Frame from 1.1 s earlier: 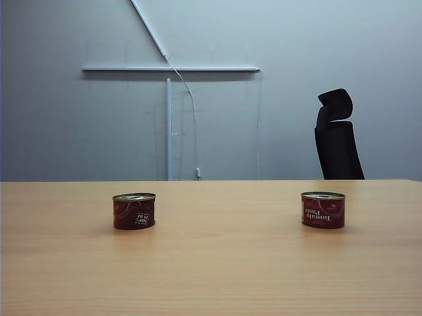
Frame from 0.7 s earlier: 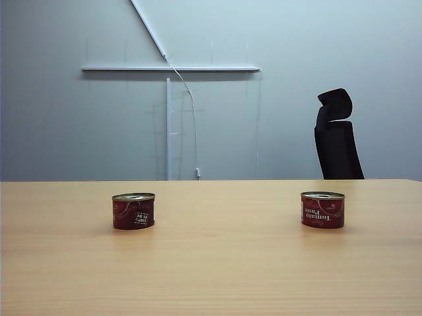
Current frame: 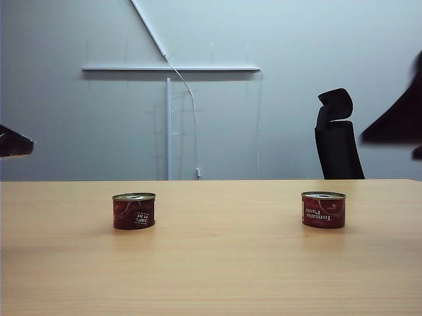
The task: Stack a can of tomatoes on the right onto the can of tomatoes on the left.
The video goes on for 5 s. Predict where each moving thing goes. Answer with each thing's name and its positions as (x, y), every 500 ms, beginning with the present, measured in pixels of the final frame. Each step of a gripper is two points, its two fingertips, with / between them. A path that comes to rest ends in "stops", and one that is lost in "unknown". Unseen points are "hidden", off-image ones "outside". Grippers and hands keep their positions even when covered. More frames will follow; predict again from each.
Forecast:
red tomato paste can: (323, 210) (323, 210) (314, 205) (225, 160) (156, 160) (136, 176) (135, 179) (135, 183) stops
robot's left gripper: (31, 147)/(31, 147) (31, 147)/(31, 147) (31, 147)/(31, 147) (31, 147)/(31, 147) (14, 148)/(14, 148) (7, 149)/(7, 149) (7, 149)/(7, 149) (3, 149)/(3, 149) outside outside outside
robot's right gripper: (371, 133)/outside (305, 203)/(360, 196) (294, 220)/(348, 218) (203, 164)/(229, 171) (128, 165)/(158, 169) (115, 186)/(146, 185) (103, 194)/(152, 190) (101, 88)/(153, 104) outside outside outside

